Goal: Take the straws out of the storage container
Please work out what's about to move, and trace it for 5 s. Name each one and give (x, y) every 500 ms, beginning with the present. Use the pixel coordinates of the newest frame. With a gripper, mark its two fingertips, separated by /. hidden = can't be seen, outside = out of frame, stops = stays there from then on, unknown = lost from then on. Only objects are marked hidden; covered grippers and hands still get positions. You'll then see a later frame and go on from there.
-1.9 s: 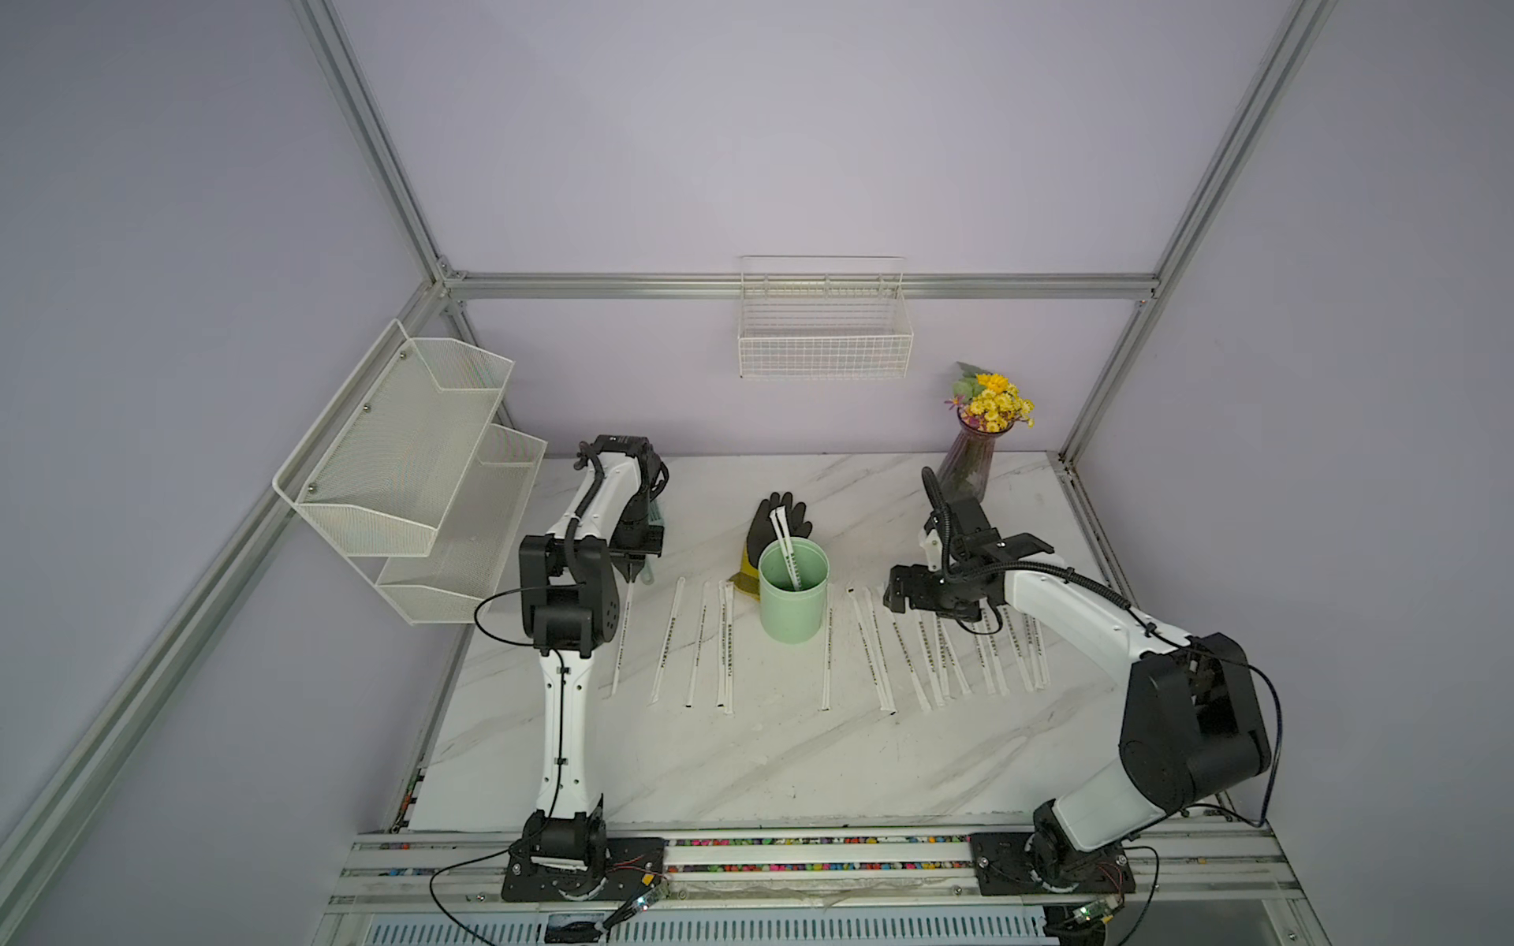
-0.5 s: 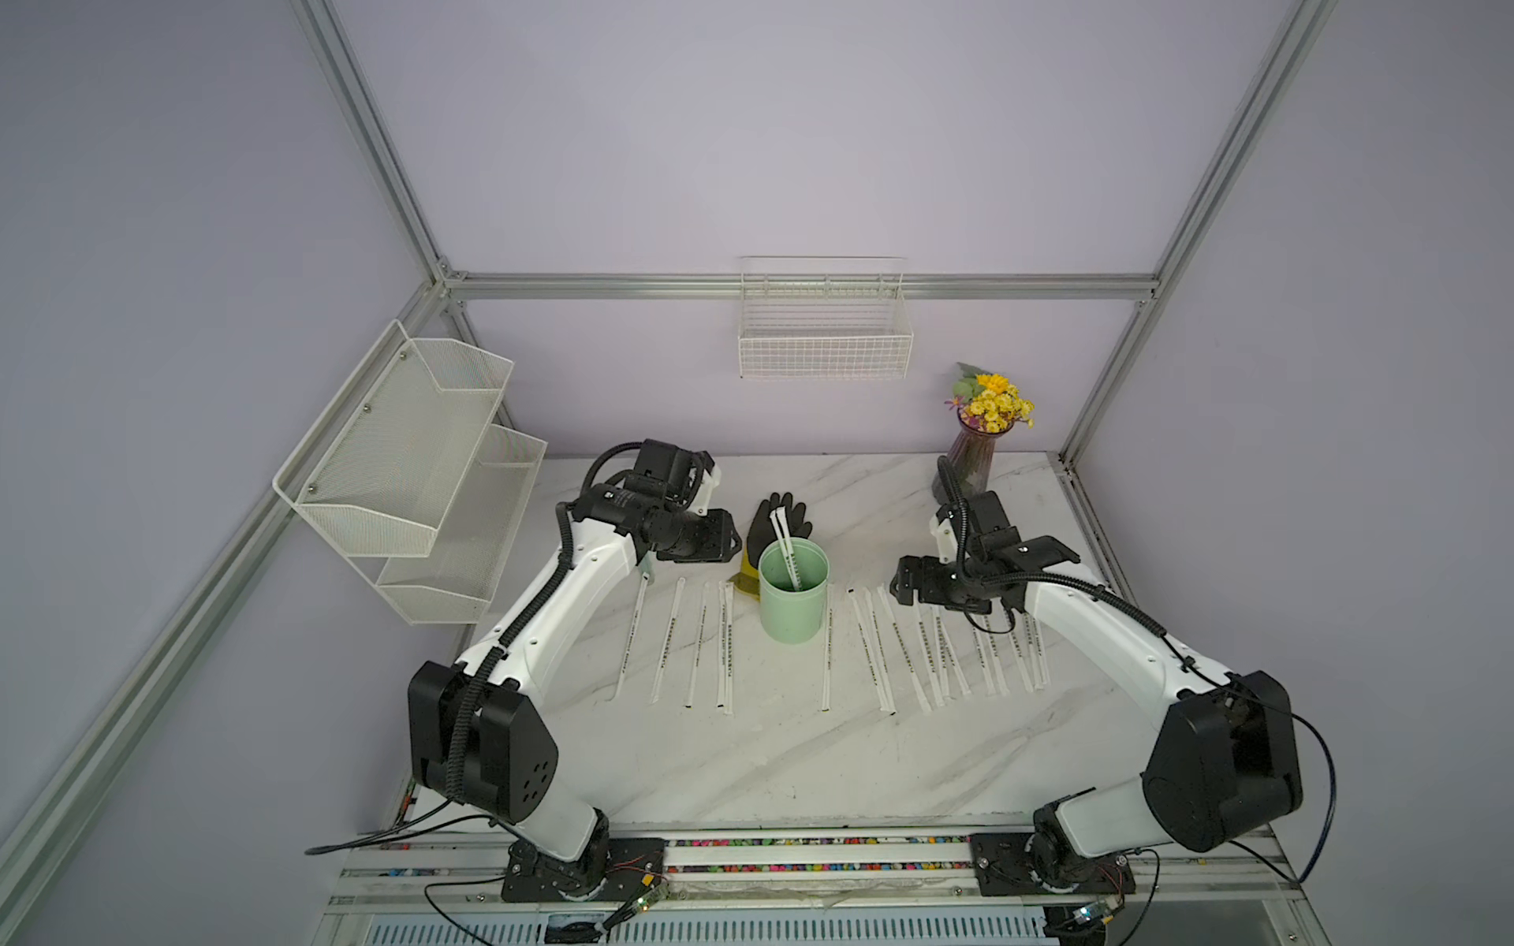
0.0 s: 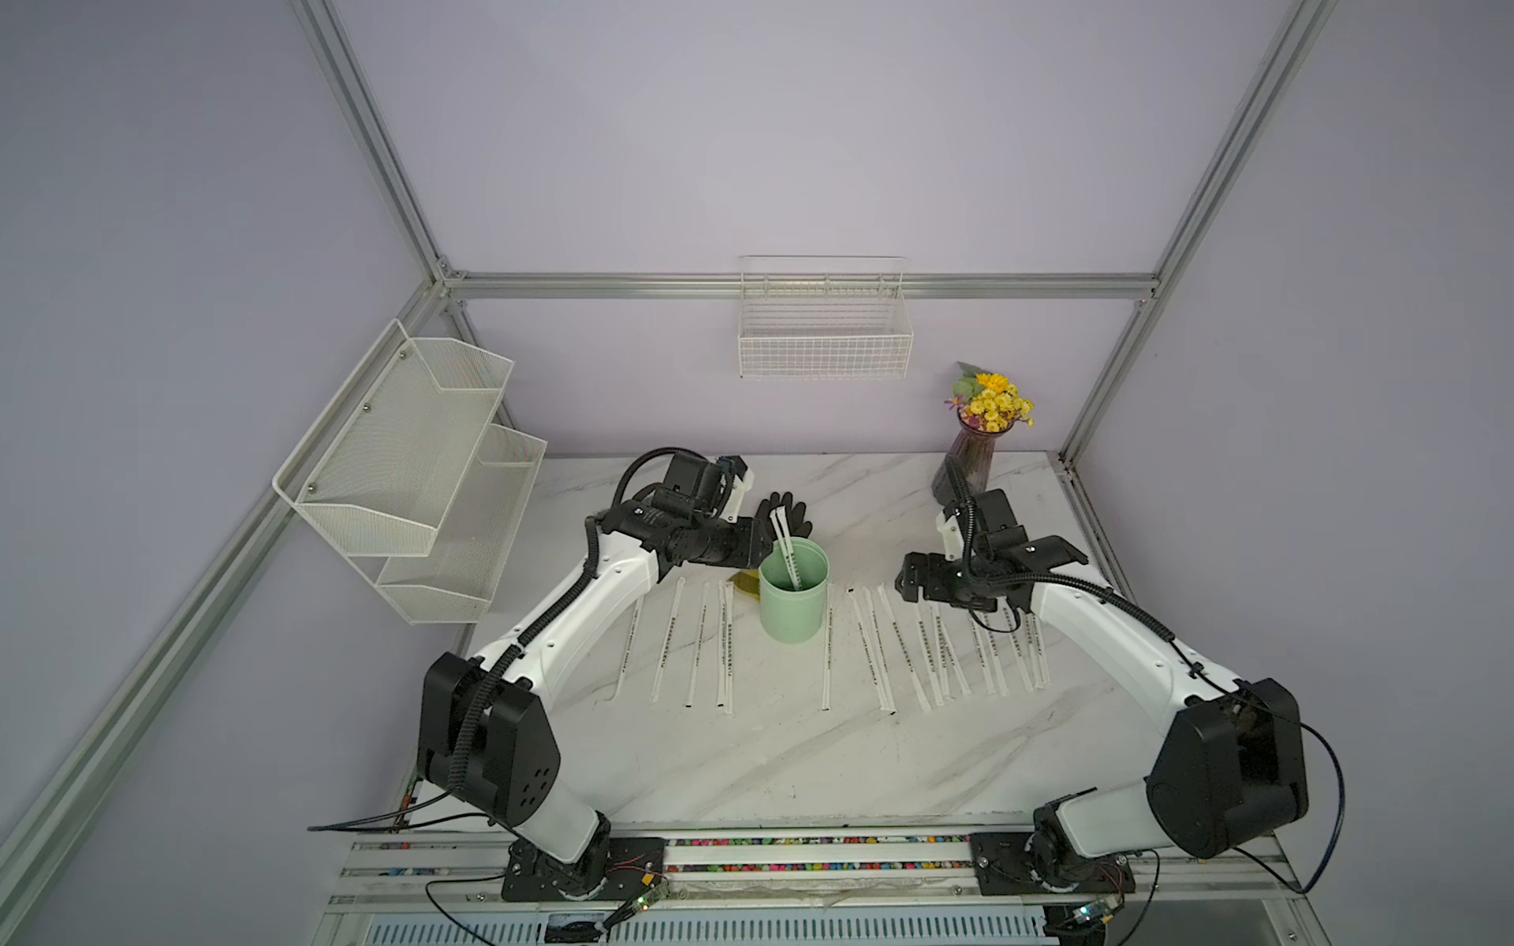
white paper-wrapped straw: (790, 561) (790, 561) (790, 561) (790, 561) (790, 561) (790, 561) (788, 561) (786, 561) (773, 550) (737, 519) (705, 505)
left gripper: (766, 553)/(771, 537) (771, 549)/(776, 532) (776, 544)/(781, 527) (781, 536)/(785, 523) (783, 532)/(785, 523) (782, 530)/(785, 525) (779, 529)/(782, 524) (777, 528)/(779, 523) (758, 512)/(761, 508) (720, 480)/(723, 478) (688, 463)/(692, 463)

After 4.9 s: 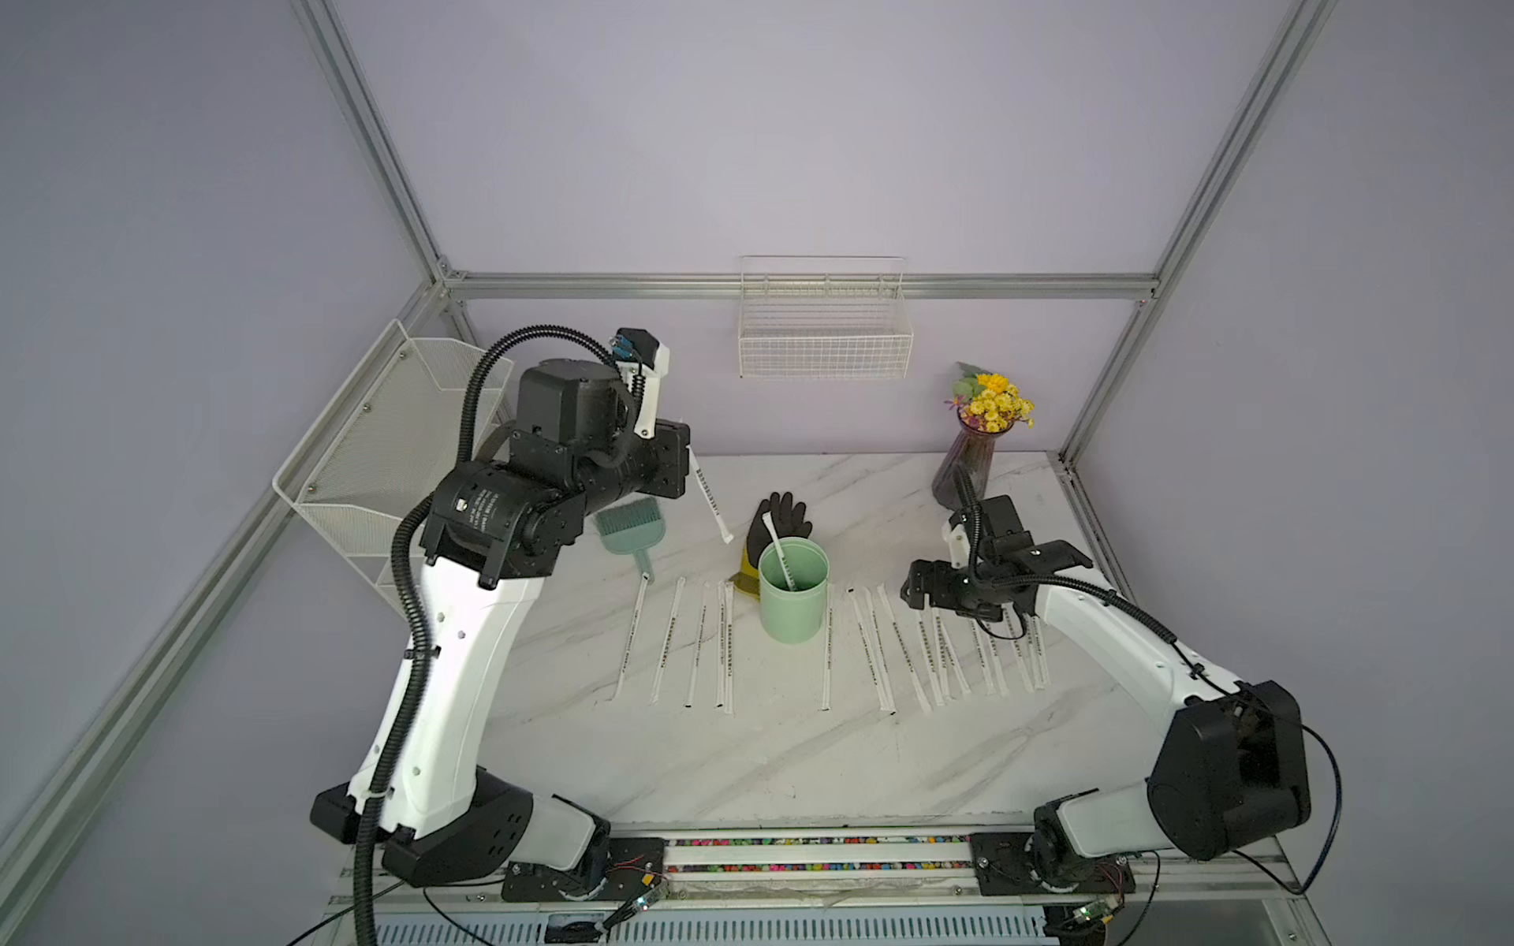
white paper-wrapped straw: (707, 494) (696, 546) (685, 597) (678, 640) stops
left gripper: (688, 454)/(693, 454) (685, 497)/(690, 497) (682, 540)/(686, 540) (680, 577)/(685, 577) (686, 587)/(691, 587) (685, 586)/(692, 586) (691, 562)/(702, 558) (729, 536)/(735, 523) (766, 544)/(771, 529) (772, 539)/(777, 527) (778, 533)/(782, 525)

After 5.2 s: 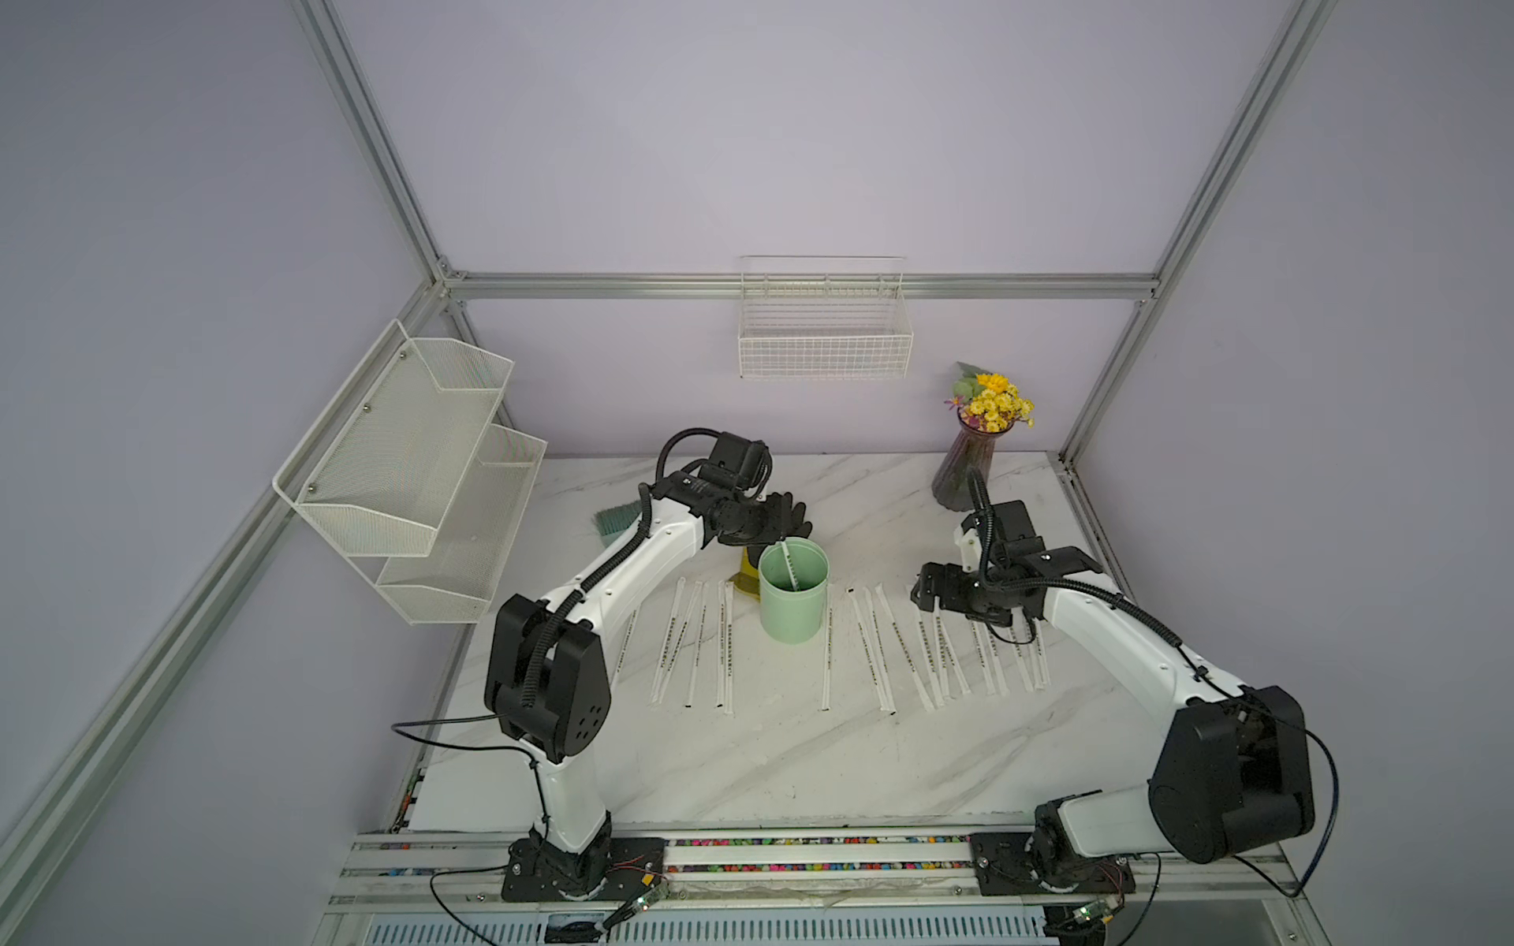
white paper-wrapped straw: (790, 563) (792, 561) (781, 544) (744, 526) (681, 524) hidden hidden hidden hidden hidden hidden
left gripper: (781, 530)/(783, 525) (781, 523)/(783, 518) (768, 497)/(772, 496) (727, 484)/(731, 484) (669, 489)/(673, 489) (635, 506)/(640, 506) (626, 525)/(631, 525) (615, 544)/(619, 544) (613, 555)/(618, 555) (614, 563)/(619, 563) (617, 570)/(621, 570)

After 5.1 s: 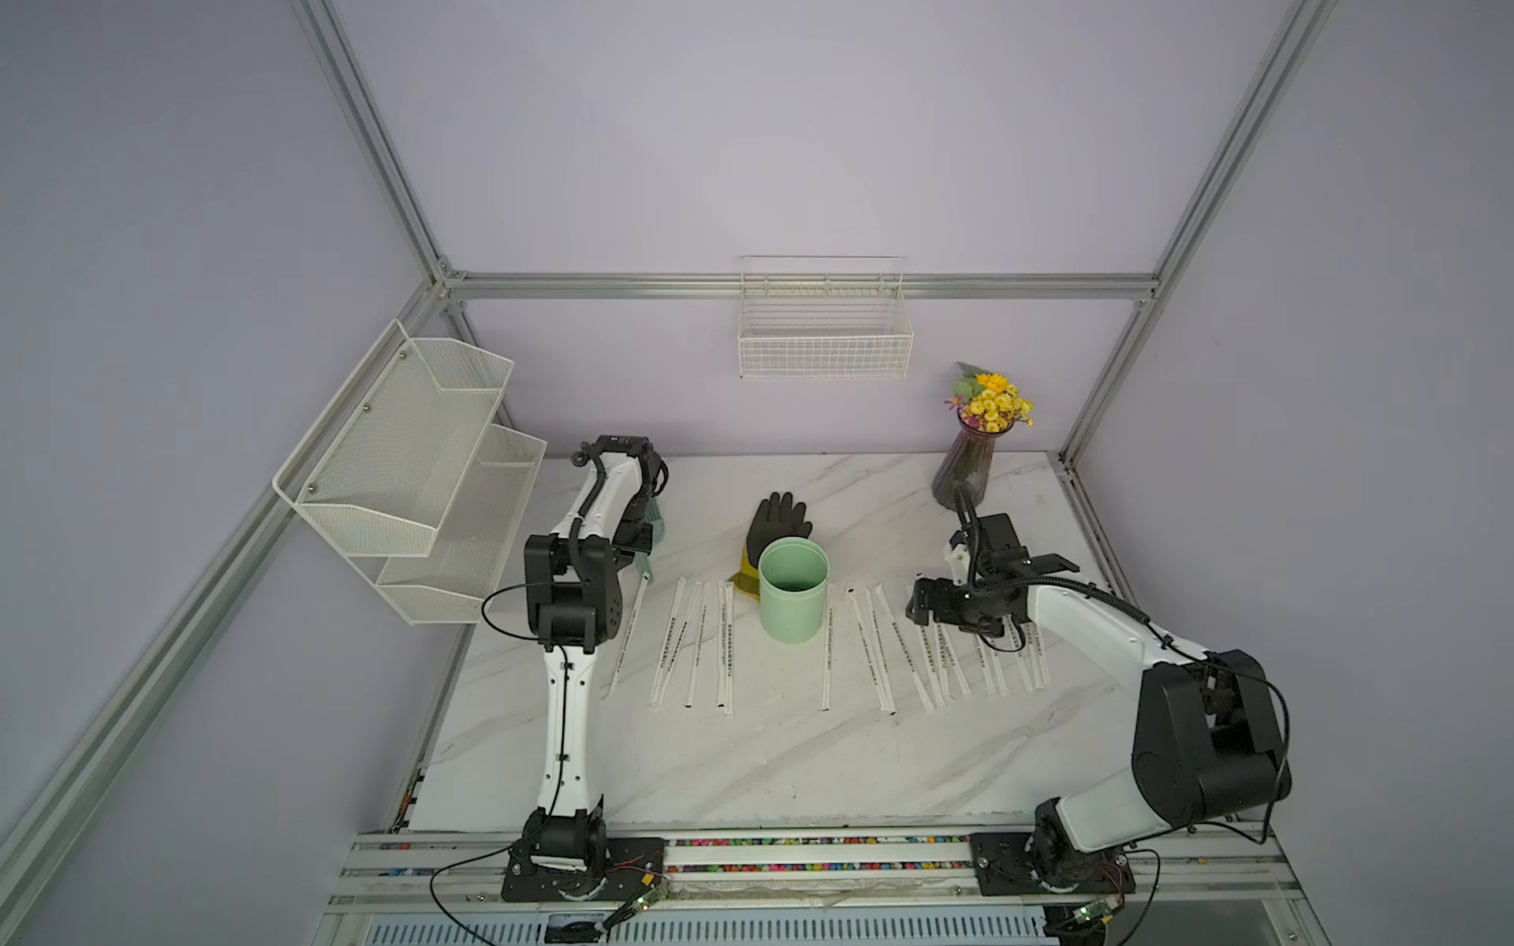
white paper-wrapped straw: hidden hidden (617, 636) (624, 649) (629, 655) (634, 660) stops
left gripper: (617, 572)/(622, 572) (622, 581)/(626, 581) (624, 594)/(629, 594) (631, 606)/(635, 606) (634, 614)/(639, 614) (636, 622)/(643, 622) (639, 629)/(646, 629) (637, 620)/(649, 620) (636, 611)/(652, 611) (631, 602)/(654, 602) (598, 589)/(637, 589)
right gripper: (908, 620)/(908, 605) (908, 620)/(908, 605) (908, 620)/(908, 605) (908, 620)/(908, 605) (908, 621)/(908, 607) (908, 623)/(908, 609) (909, 625)/(909, 610) (921, 628)/(922, 612) (933, 631)/(934, 613) (945, 633)/(948, 614) (955, 619)/(974, 603)

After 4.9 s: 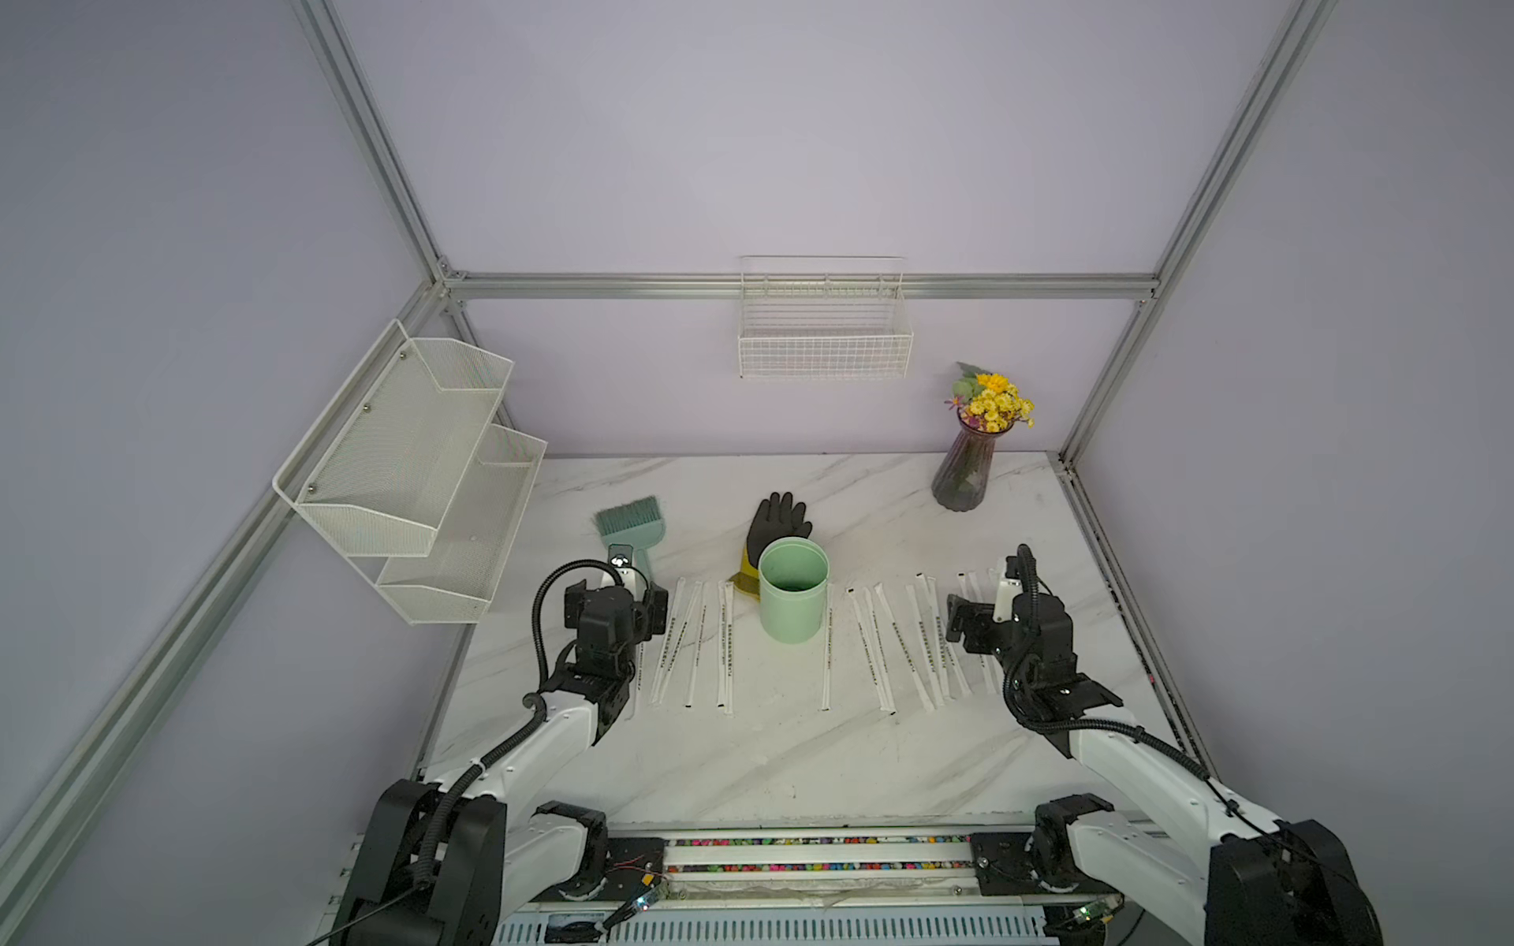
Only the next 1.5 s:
right gripper: (953, 622)/(970, 605) (958, 610)/(987, 596) (953, 589)/(993, 584) (965, 578)/(1003, 577)

